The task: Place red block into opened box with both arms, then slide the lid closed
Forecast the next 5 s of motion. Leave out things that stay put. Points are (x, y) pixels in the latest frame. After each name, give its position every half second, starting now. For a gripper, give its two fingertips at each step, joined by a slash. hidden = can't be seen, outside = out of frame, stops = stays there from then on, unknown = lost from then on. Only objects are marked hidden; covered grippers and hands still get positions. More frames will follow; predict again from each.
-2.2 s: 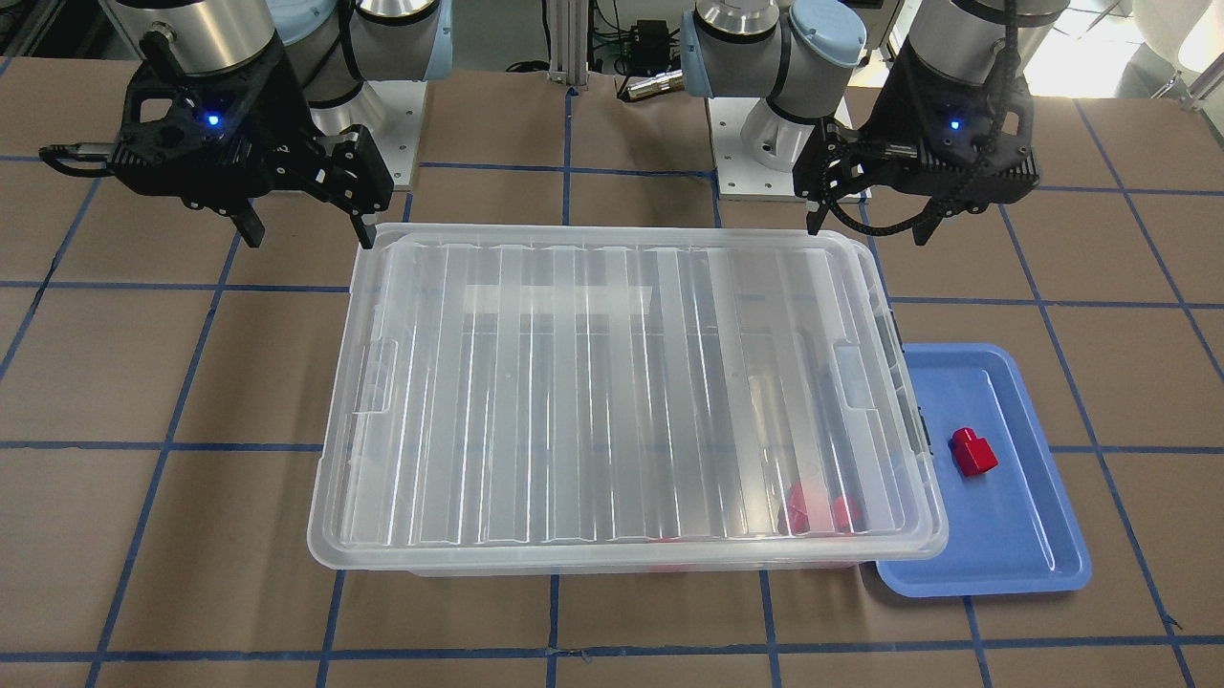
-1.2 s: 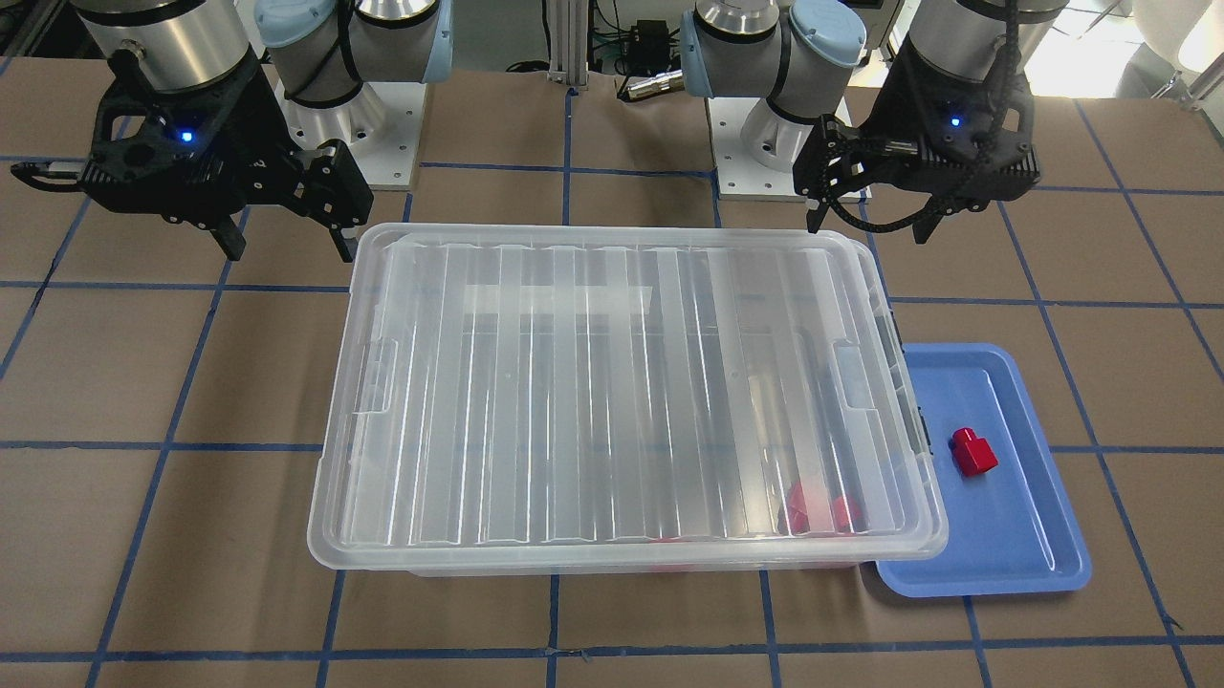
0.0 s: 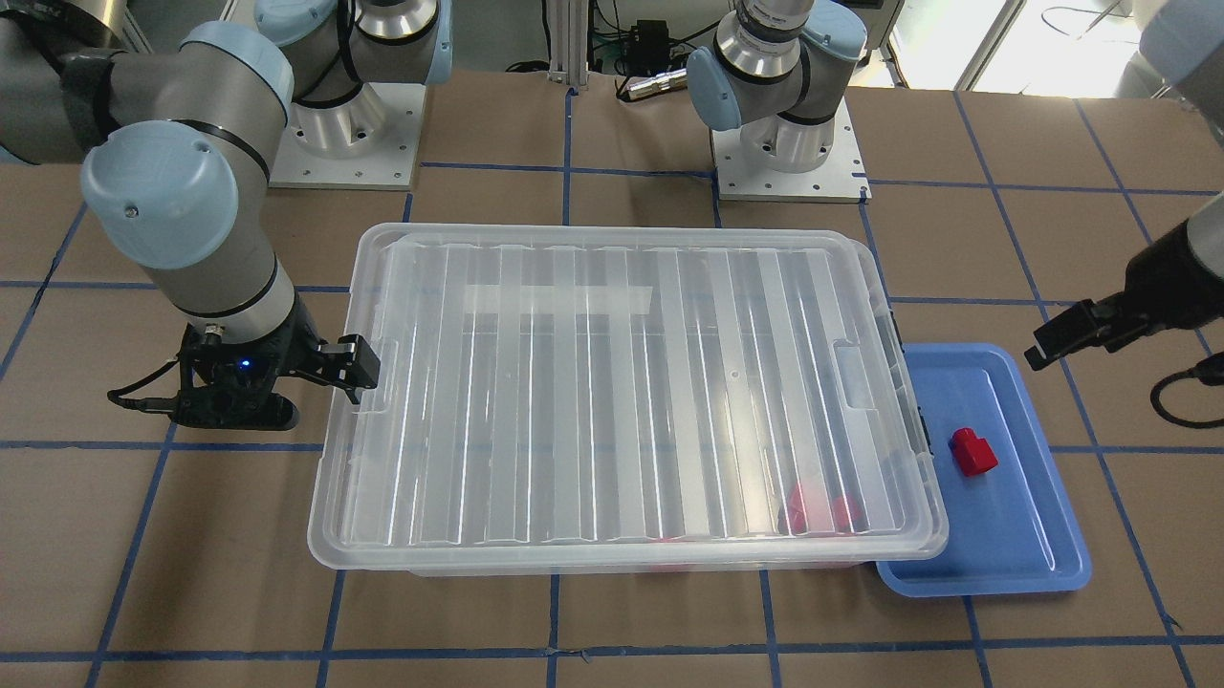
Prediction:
clear plastic lid: (622, 394) (560, 394) (501, 393) (447, 390) (437, 389) (428, 389) stops
red block: (973, 451) (973, 451) (973, 451) (973, 451) (992, 440) (1010, 429) (1003, 417) (902, 403) (822, 395) (796, 399) (781, 398)
robot's left gripper: (1099, 346)/(1030, 362) (1071, 406)/(1013, 425) (1036, 428)/(985, 450) (1001, 442)/(953, 465) (989, 448)/(944, 466) (984, 455)/(965, 462) (1020, 415)/(995, 419) (896, 387)/(867, 387) (825, 393)/(798, 393) (799, 393)/(775, 393) (786, 391)/(763, 392)
robot's right gripper: (354, 394)/(266, 391) (301, 405)/(210, 401) (217, 410)/(123, 407) (173, 405)/(77, 402) (157, 402)/(60, 399) (145, 399)/(46, 398) (226, 337)/(121, 340) (366, 251)/(262, 255) (376, 243)/(273, 246) (367, 246)/(264, 247) (353, 253)/(249, 250)

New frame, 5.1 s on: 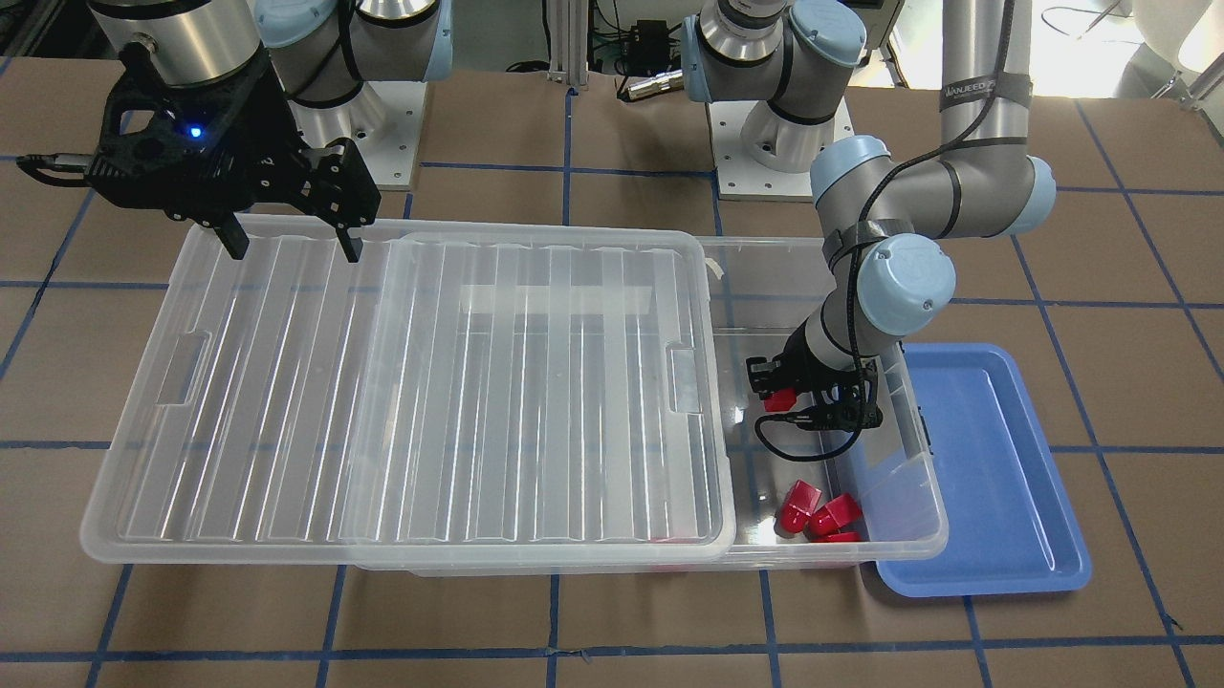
clear plastic lid: (421, 388) (421, 388) (421, 388) (421, 388) (421, 388) (421, 388) (421, 388) (421, 388) (440, 389) (505, 390) (570, 392)
robot's left gripper: (785, 392)/(762, 393) (813, 395)/(756, 396) (852, 356)/(778, 356) (884, 272)/(795, 272) (909, 242)/(816, 242) (921, 247)/(828, 249) stops
robot's right gripper: (352, 255)/(248, 252) (351, 258)/(247, 255) (349, 260)/(245, 257) (347, 261)/(242, 258) (339, 262)/(235, 259) (157, 286)/(50, 283) (99, 330)/(2, 330) (133, 352)/(46, 353) (143, 351)/(57, 352) (193, 352)/(111, 354) (286, 357)/(204, 358)

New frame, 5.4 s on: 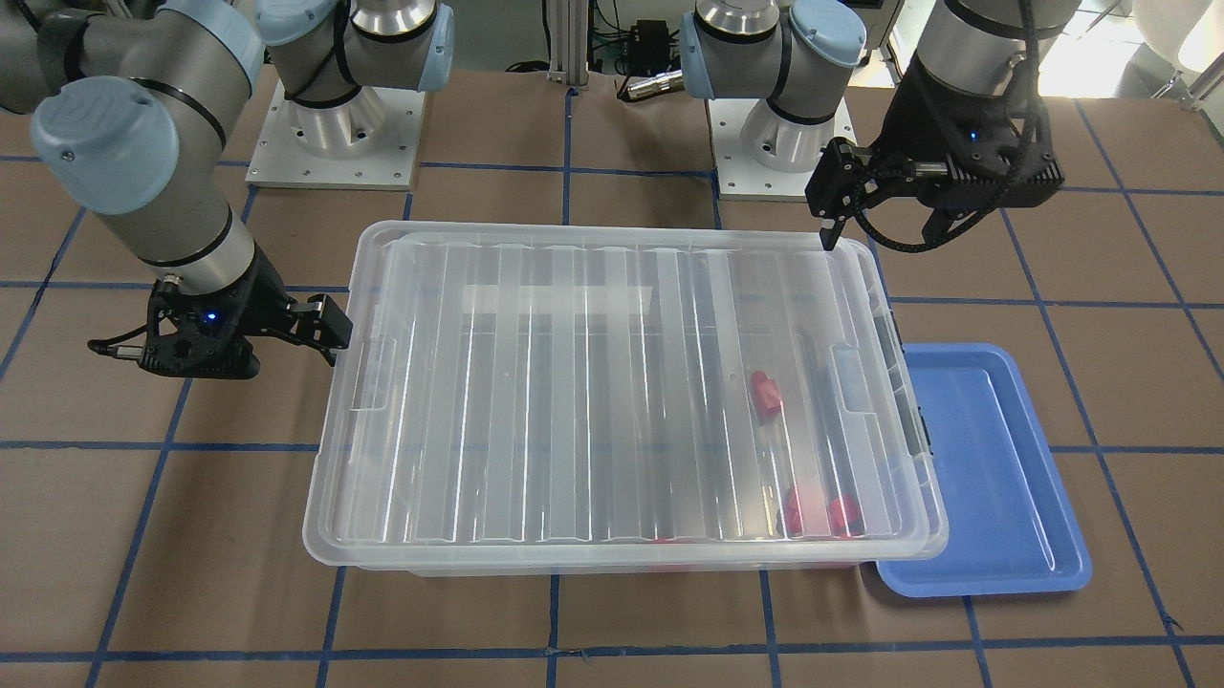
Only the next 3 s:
robot's right gripper: (333, 358)/(252, 356) (312, 351)/(222, 350) (291, 266)/(185, 265) (330, 253)/(224, 249) (341, 253)/(237, 250) stops

